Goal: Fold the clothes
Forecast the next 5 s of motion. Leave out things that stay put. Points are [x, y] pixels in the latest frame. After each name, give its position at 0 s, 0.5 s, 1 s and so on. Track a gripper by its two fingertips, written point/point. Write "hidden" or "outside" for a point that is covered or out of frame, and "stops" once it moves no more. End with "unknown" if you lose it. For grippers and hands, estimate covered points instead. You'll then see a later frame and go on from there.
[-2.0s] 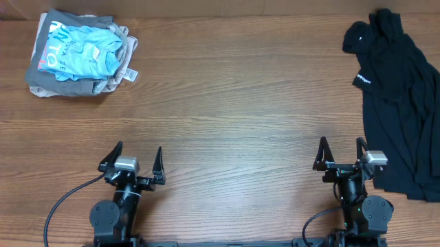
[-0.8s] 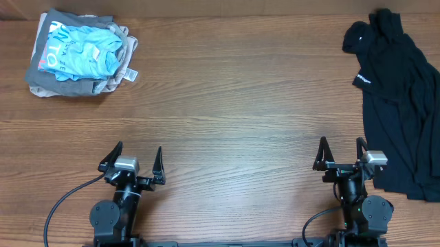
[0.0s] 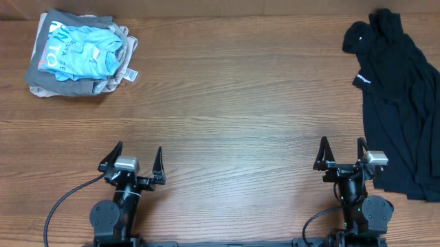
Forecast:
black polo shirt with white logo: [397, 102] [397, 102] [397, 102] [397, 102] [397, 102] [397, 102] [397, 102] [397, 102] [397, 102] [368, 104] [331, 108]
plain black garment: [410, 112] [410, 112] [410, 112] [410, 112] [410, 112] [410, 112] [410, 112] [410, 112] [410, 112] [395, 112] [376, 111]
robot's left gripper: [123, 143]/[159, 148] [123, 143]/[159, 148] [131, 135]/[170, 149] [132, 126]/[170, 142] [138, 89]/[171, 101] [136, 80]/[169, 89] [137, 81]/[170, 89] [138, 79]/[170, 85] [138, 78]/[170, 84] [138, 77]/[170, 83] [135, 70]/[168, 76]
robot's right gripper: [323, 138]/[359, 139] [324, 137]/[360, 138] [319, 138]/[357, 130] [328, 141]/[371, 131] [331, 89]/[371, 87] [355, 38]/[385, 50] [400, 74]/[416, 93] [394, 87]/[405, 99] [400, 96]/[400, 96] [404, 66]/[404, 66] [291, 65]/[291, 65]

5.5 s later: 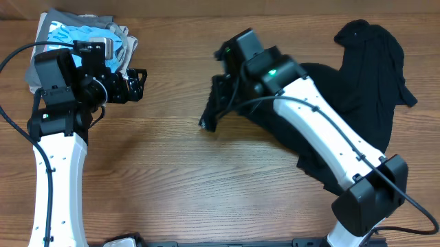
black polo shirt with white logo: [297, 111] [284, 120] [283, 120] [286, 121] [290, 122] [292, 123] [292, 123] [292, 123] [292, 123] [288, 121] [254, 109]
plain black garment: [359, 111] [359, 111] [359, 111] [364, 116] [370, 120] [373, 123] stops
robot's left gripper: [112, 72]/[145, 72] [111, 74]/[144, 74] [180, 80]/[212, 95] [191, 88]/[222, 103] [191, 89]/[222, 104] [190, 89]/[221, 104] [200, 58]/[231, 74] [225, 51]/[249, 65] [231, 71]/[249, 80] [245, 73]/[245, 74] [163, 27]/[163, 27]
robot's right gripper: [212, 98]/[212, 98] [247, 84]/[270, 87] [365, 80]/[382, 97] [358, 104]/[371, 117] [385, 115]/[395, 131] [436, 114]/outside [374, 68]/[389, 86] [353, 74]/[371, 89] stops

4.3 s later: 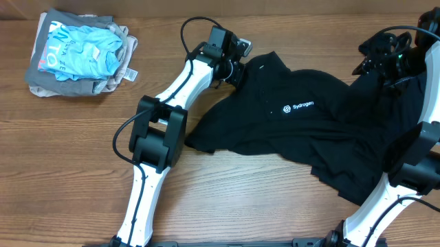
black polo shirt with white logo: [292, 123] [280, 117] [202, 93] [202, 93] [202, 93] [202, 93] [202, 93] [204, 92] [199, 98] stops
robot's left gripper: [240, 72]/[247, 75] [214, 56]/[214, 56] [130, 36]/[137, 35] [99, 48]/[134, 46] [107, 110]/[136, 103] [129, 133]/[155, 122] [141, 122]/[150, 119] [135, 108]/[135, 108] [119, 88]/[119, 88] stops
robot's right gripper: [353, 74]/[372, 89] [353, 74]/[372, 89] [342, 71]/[362, 85] [356, 71]/[382, 84] [332, 126]/[359, 136] [318, 131]/[343, 141] [318, 131]/[342, 141] [305, 137]/[329, 146] [264, 146]/[284, 150] [226, 161]/[244, 162] [231, 146]/[243, 148]

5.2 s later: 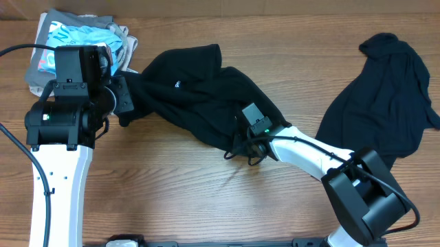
black polo shirt with white logo: [199, 98] [201, 94] [212, 91] [220, 113] [228, 145] [233, 135] [233, 103] [230, 102] stops
robot's left gripper: [119, 90]/[119, 90] [116, 88]/[116, 88] [116, 83]/[116, 83] [98, 50]/[98, 50] [43, 77]/[43, 77] [76, 62]/[76, 62] [125, 46]/[125, 46] [141, 33]/[172, 31] [136, 50]/[170, 49] [119, 62]/[159, 60] [121, 79]/[161, 77]
robot's right gripper: [238, 148]/[238, 148] [295, 98]/[295, 99] [324, 95]/[325, 95] [374, 77]/[375, 77] outside [418, 84]/[418, 84] [354, 56]/[354, 56] [311, 36]/[338, 43] [299, 45]/[325, 54] [312, 47]/[343, 57] [320, 63]/[354, 74]

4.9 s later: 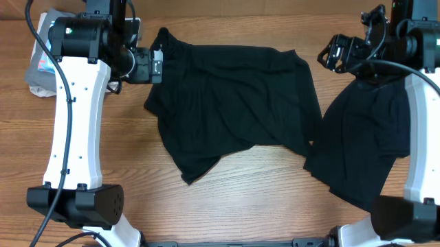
robot's left gripper: [121, 77]/[160, 75] [113, 88]/[155, 85] [102, 100]/[147, 96] [114, 96]/[155, 90] [135, 105]/[168, 99] [137, 107]/[164, 102] [158, 103]/[160, 103] [149, 107]/[150, 107] [125, 98]/[148, 94] [120, 99]/[147, 95] [118, 99]/[146, 95]
robot's right gripper: [319, 60]/[352, 71] [325, 79]/[361, 89] [341, 94]/[382, 106] [337, 91]/[377, 103] [330, 91]/[367, 104] [325, 96]/[361, 109] [325, 93]/[362, 105] stops

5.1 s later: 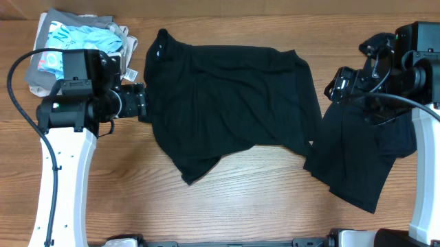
robot's left gripper: [119, 101]/[148, 97] [128, 102]/[156, 100] [155, 104]/[180, 105] [196, 159]/[215, 165] [193, 174]/[212, 180] [188, 173]/[208, 177] [188, 173]/[207, 177] [186, 175]/[207, 179] [187, 174]/[204, 178] [188, 156]/[189, 156] [184, 138]/[184, 138]
robot's right gripper: [325, 93]/[362, 105] [325, 96]/[361, 108] [325, 93]/[362, 104] [325, 90]/[362, 101] [325, 89]/[362, 100] [325, 89]/[362, 100] [325, 89]/[362, 101] [325, 91]/[362, 102] [325, 90]/[362, 102] [318, 107]/[351, 119] [291, 137]/[318, 145]

